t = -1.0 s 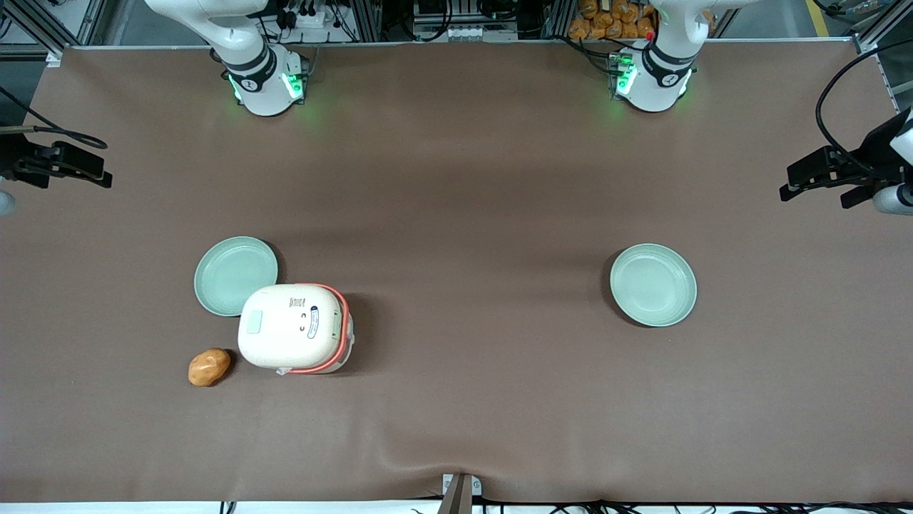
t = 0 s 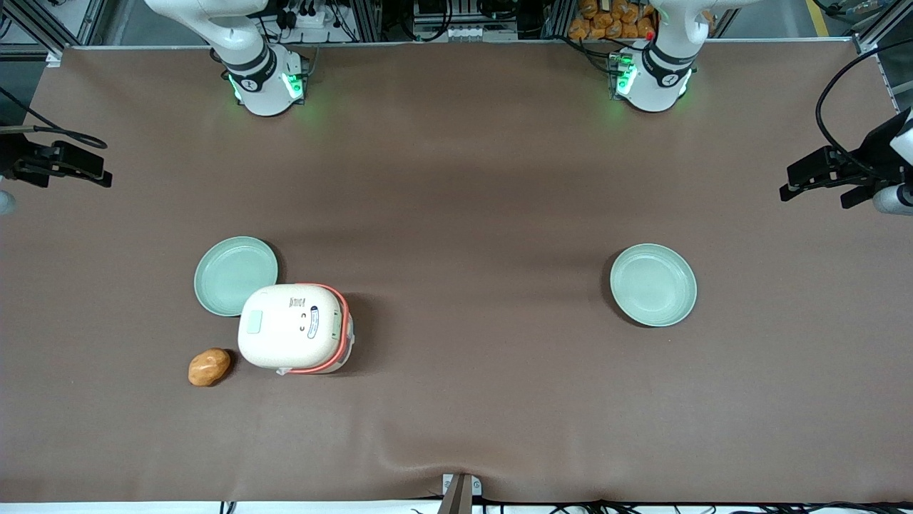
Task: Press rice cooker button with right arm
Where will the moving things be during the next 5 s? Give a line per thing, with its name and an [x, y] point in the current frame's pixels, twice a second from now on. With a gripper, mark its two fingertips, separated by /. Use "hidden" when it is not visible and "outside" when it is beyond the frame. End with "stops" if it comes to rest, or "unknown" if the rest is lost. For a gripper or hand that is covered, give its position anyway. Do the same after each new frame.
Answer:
gripper: [53, 183]/[110, 182] [54, 179]/[111, 178] [52, 180]/[110, 178] [63, 182]/[120, 180] [137, 256]/[185, 250] [211, 300]/[217, 299] [236, 321]/[237, 321] [249, 326]/[249, 326] stops

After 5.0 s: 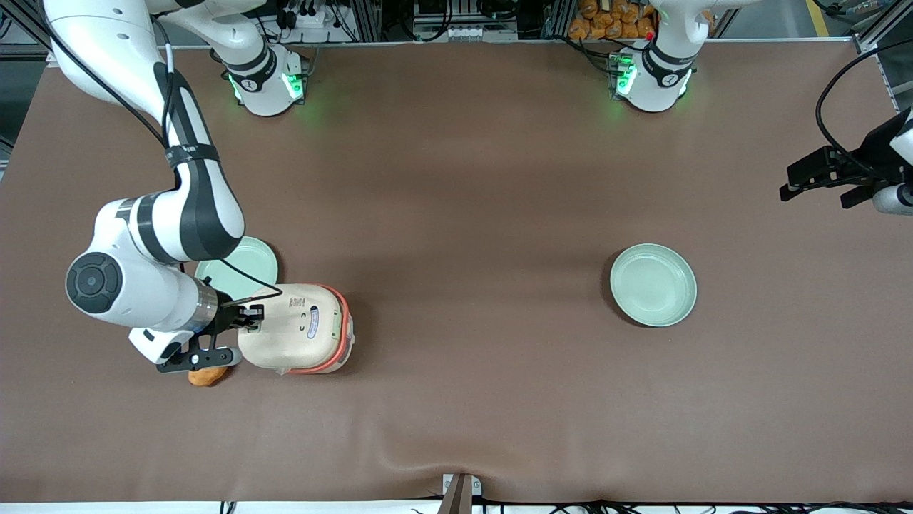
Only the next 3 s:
gripper: [255, 324]/[256, 323] [255, 324]/[256, 324] [246, 316]/[252, 315] [213, 296]/[237, 291] [167, 259]/[218, 248] [88, 205]/[143, 199] [26, 189]/[82, 182]

